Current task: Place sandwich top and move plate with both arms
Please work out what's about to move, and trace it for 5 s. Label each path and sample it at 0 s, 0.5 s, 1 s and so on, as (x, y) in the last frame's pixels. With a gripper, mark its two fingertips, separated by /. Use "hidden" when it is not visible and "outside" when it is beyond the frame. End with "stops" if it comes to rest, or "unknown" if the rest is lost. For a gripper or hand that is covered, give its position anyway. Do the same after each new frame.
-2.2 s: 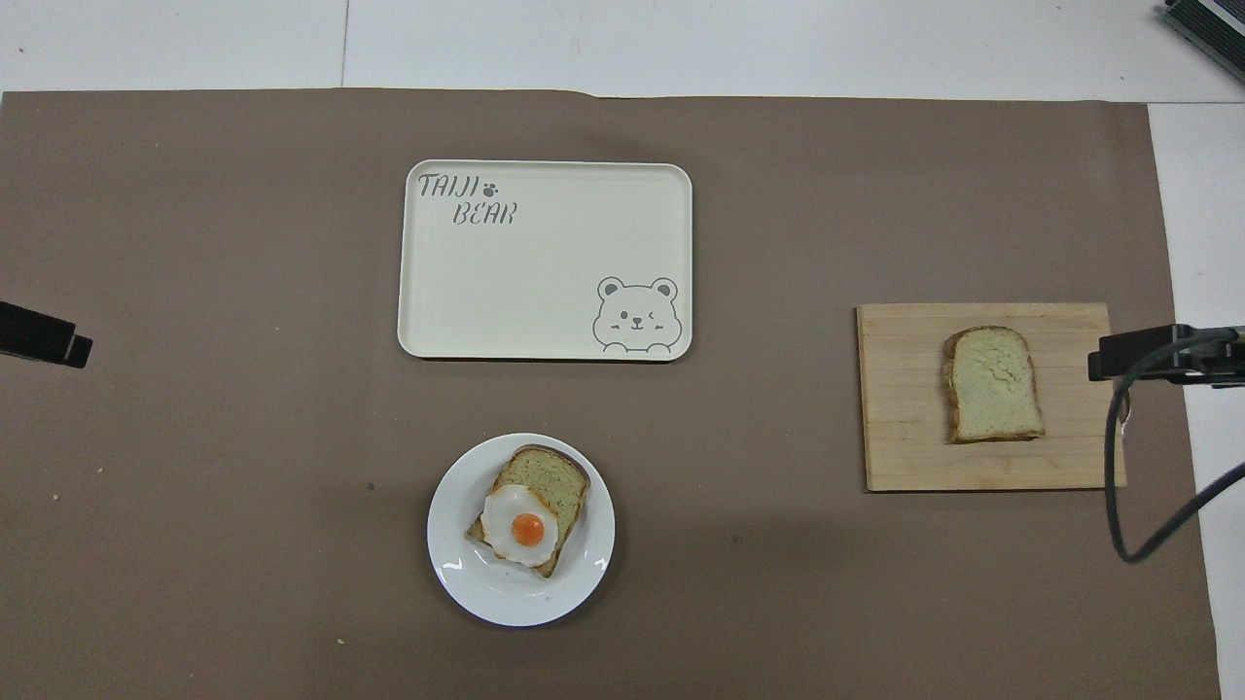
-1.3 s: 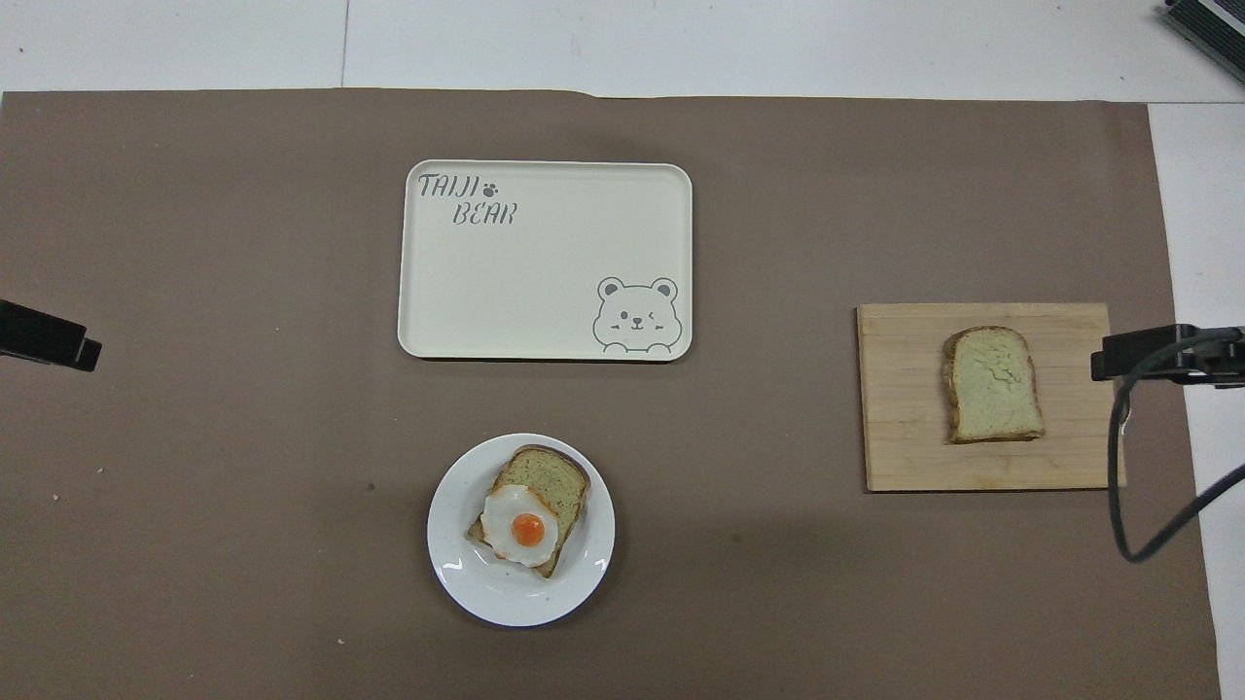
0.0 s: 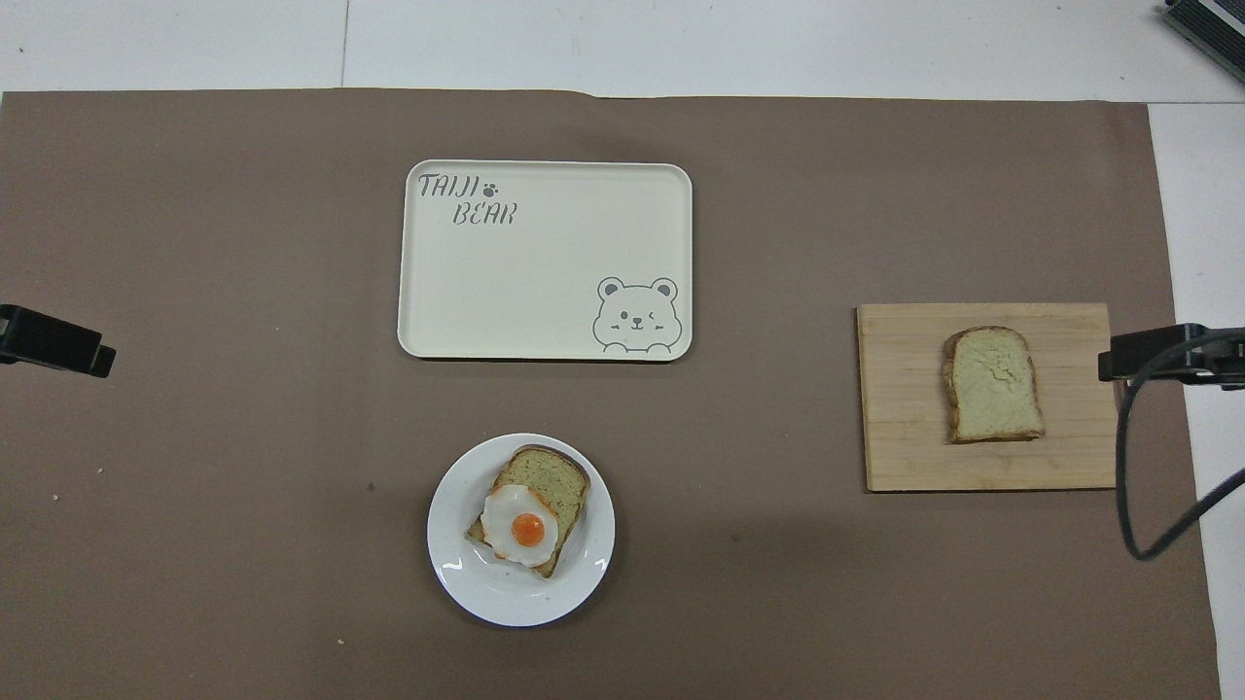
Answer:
robot's left gripper: (85, 364)/outside (97, 367)/outside (97, 368)/outside (98, 369)/outside (98, 369)/outside (98, 369)/outside (109, 378)/outside (111, 389)/outside stops
robot's right gripper: (1223, 376)/(1107, 367) (1224, 376)/(1108, 367) (1225, 376)/(1109, 367) (1232, 378)/(1116, 368) (1228, 370)/(1122, 357) (1184, 345)/(1091, 352) (1152, 345)/(1073, 354) (1091, 369)/(1022, 377) (1070, 385)/(1007, 391) (1058, 388)/(1009, 392) (1051, 390)/(1009, 393)

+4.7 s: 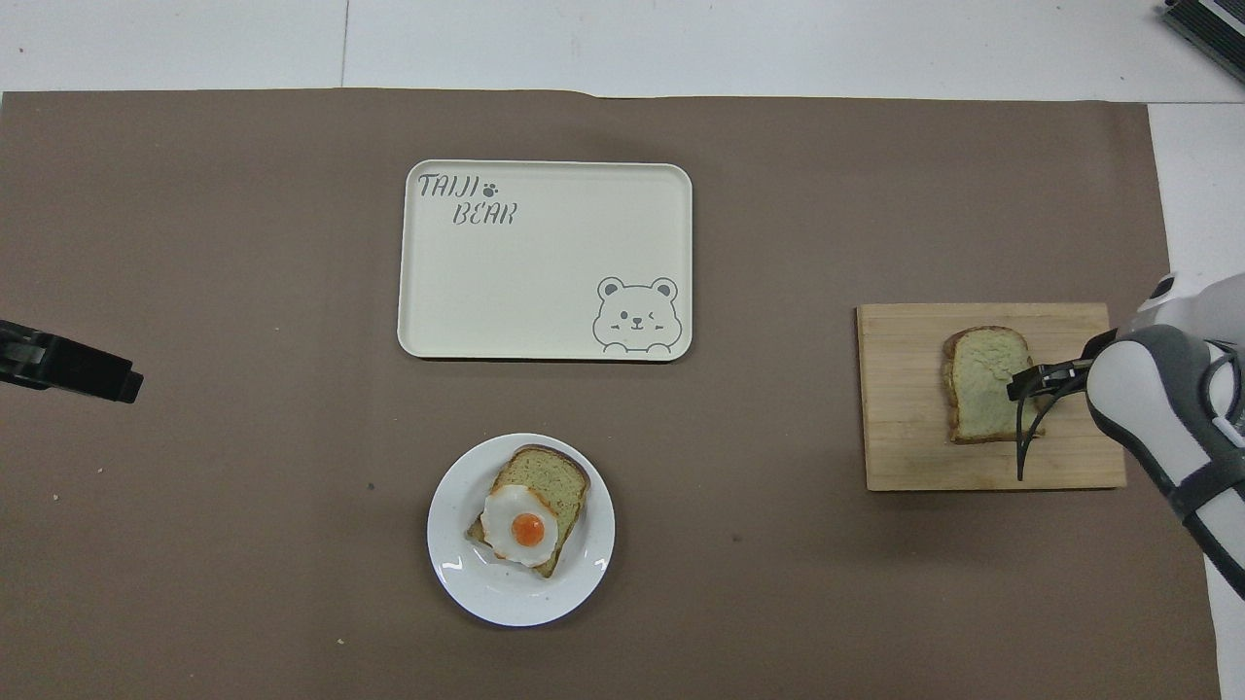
plain bread slice: (994, 385) (994, 385) (997, 384) (1011, 365) (1028, 362) (1011, 370) (958, 386) (883, 410) (747, 453) (617, 474) (523, 486)
robot's left gripper: (114, 389)/outside (114, 390)/outside (114, 390)/outside (115, 390)/outside (115, 390)/outside (115, 390)/(0, 366) (115, 390)/(0, 366) (108, 389)/outside (85, 388)/outside stops
robot's right gripper: (1056, 388)/(1010, 392) (1038, 391)/(1010, 393) (1027, 390)/(1019, 390) (1049, 366)/(1045, 367) (1076, 362)/(1072, 362) (1057, 366)/(1053, 367) (1024, 381)/(1020, 382) (927, 406)/(922, 407) (811, 456)/(806, 456) (656, 483)/(652, 483) (550, 498)/(545, 498)

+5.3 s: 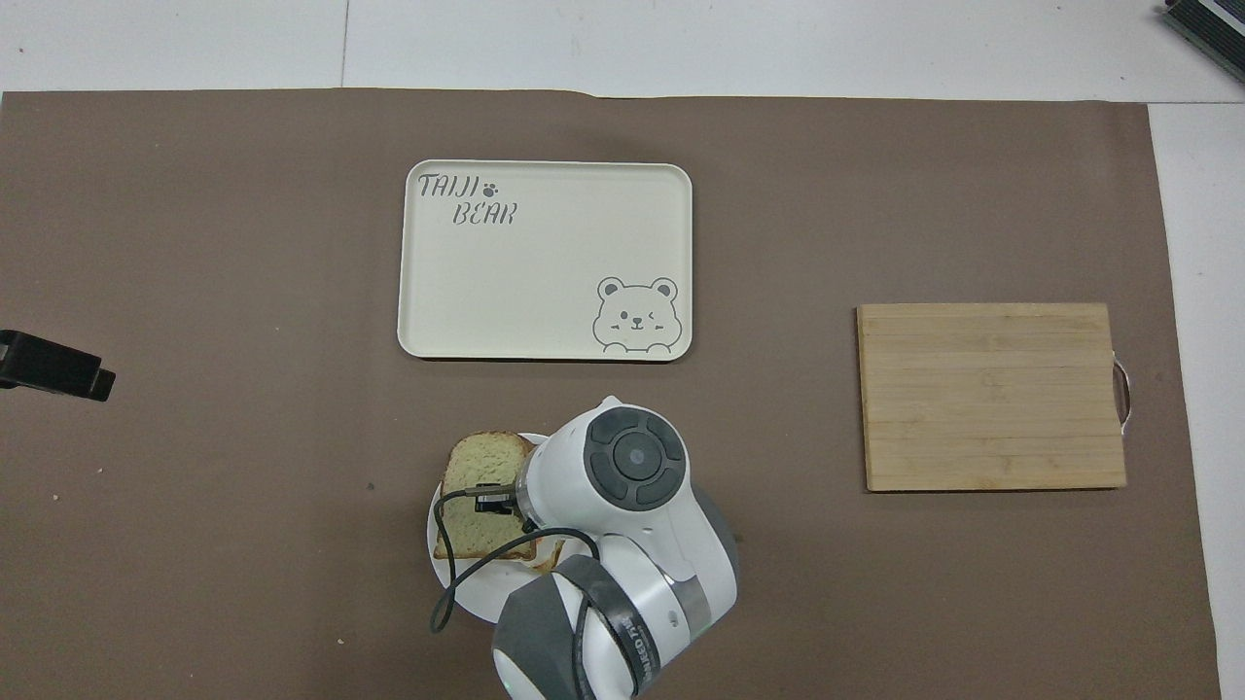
plain bread slice: (488, 496) (489, 504) (500, 515) stops
robot's left gripper: (84, 388)/outside (84, 388)/outside (84, 388)/outside (87, 388)/outside (102, 401)/outside (150, 429)/(48, 408) (256, 461)/(179, 450) (334, 478)/(275, 477) (378, 493)/(337, 493) (398, 507)/(376, 509) (408, 520)/(394, 520)
robot's right gripper: (522, 507)/(518, 507) (523, 513)/(519, 513) (538, 524)/(534, 524) (558, 510)/(522, 512) (703, 448)/(621, 448) (852, 376)/(766, 378) (964, 323)/(865, 331) (1035, 296)/(931, 297) (1147, 298)/(1030, 289) outside/(1137, 289) outside/(1146, 339)

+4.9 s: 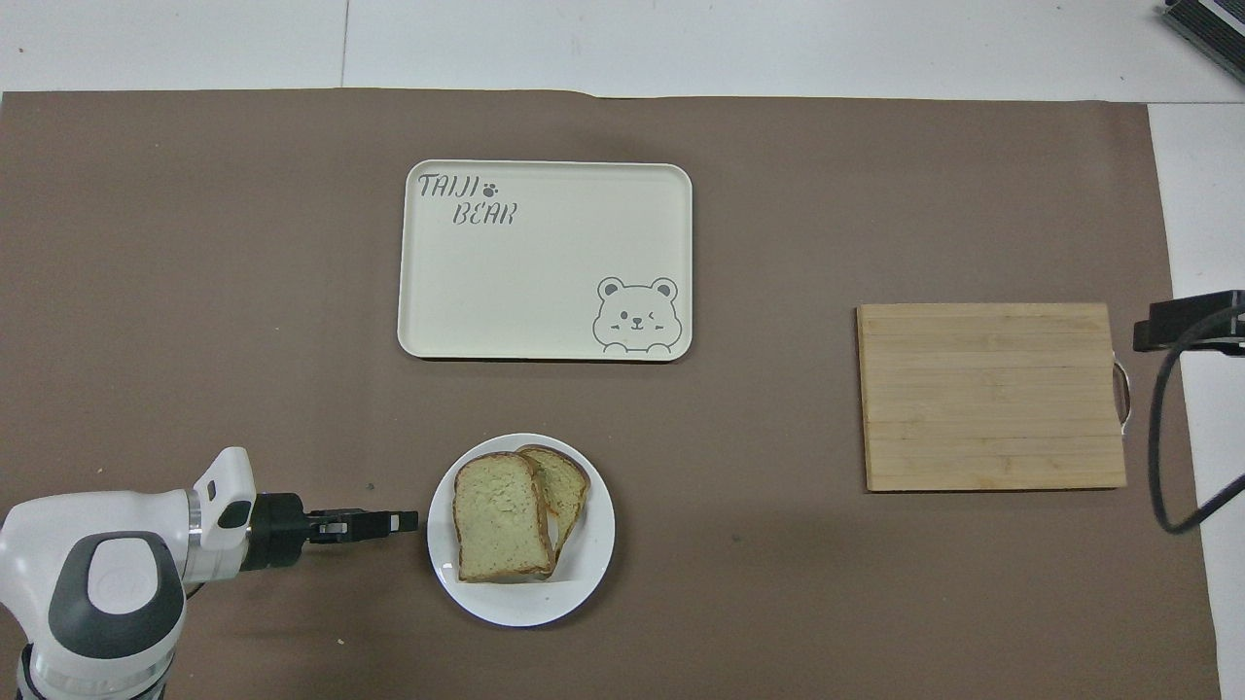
plain bread slice: (502, 517) (502, 517) (502, 517) (503, 517) (507, 517) (510, 509) (516, 460) (512, 376) (512, 282) (514, 240) (518, 236)
round white plate: (521, 529) (521, 529) (521, 529) (522, 529) (525, 529) (528, 521) (534, 473) (530, 390) (533, 296) (533, 254) (534, 248)
egg-topped bread slice: (531, 509) (531, 509) (531, 509) (532, 509) (534, 508) (540, 499) (545, 453) (543, 371) (543, 277) (542, 235) (540, 230)
fried egg: (519, 525) (519, 525) (519, 525) (521, 524) (524, 523) (528, 515) (534, 467) (532, 384) (533, 290) (533, 248) (534, 242)
robot's left gripper: (407, 521)/(393, 521) (417, 525)/(404, 525) (435, 532)/(422, 532) (442, 535)/(429, 535) (448, 541)/(446, 541) (449, 534)/(447, 534) (454, 486)/(452, 486) (447, 397)/(446, 398) (450, 310)/(448, 312) (454, 268)/(453, 270) (465, 266)/(463, 268)
robot's right gripper: outside/(1145, 337) outside/(1133, 353) (1242, 362)/(1126, 363) stops

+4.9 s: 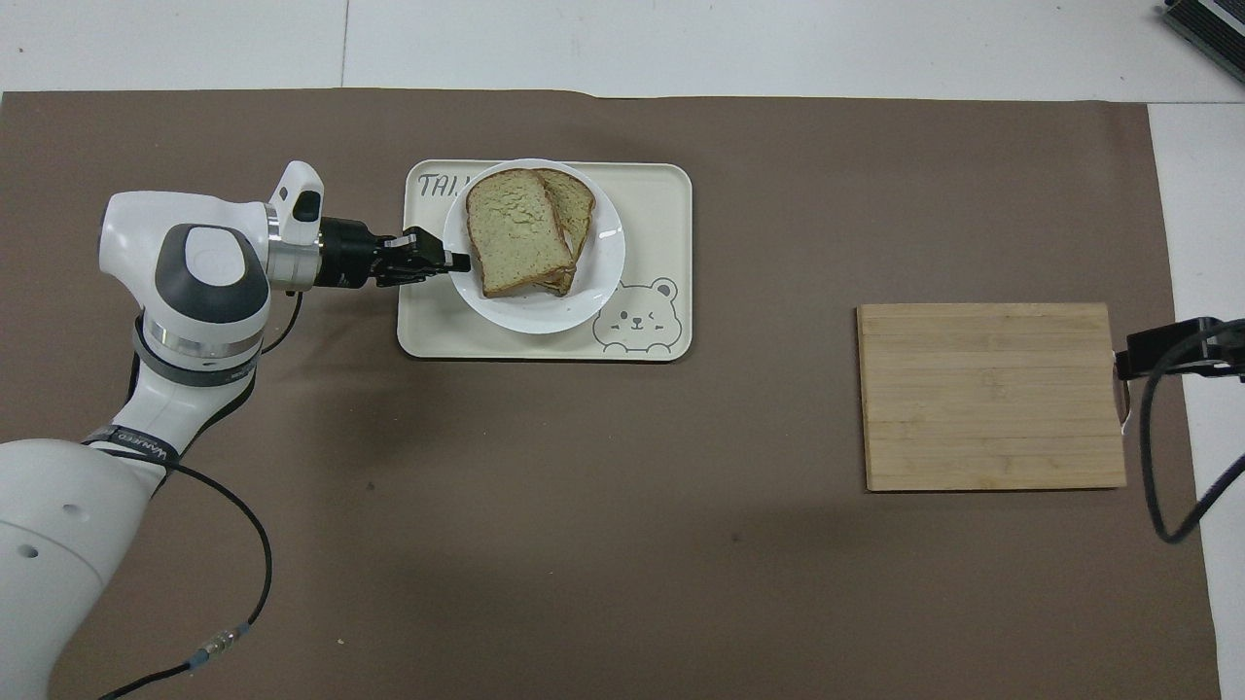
robot's left gripper: (462, 265)/(460, 266) (476, 274)/(466, 279) (432, 256)/(381, 264) (278, 232)/(203, 223) (107, 263)/(0, 241) (16, 320)/outside (18, 352)/outside (17, 352)/outside outside outside outside

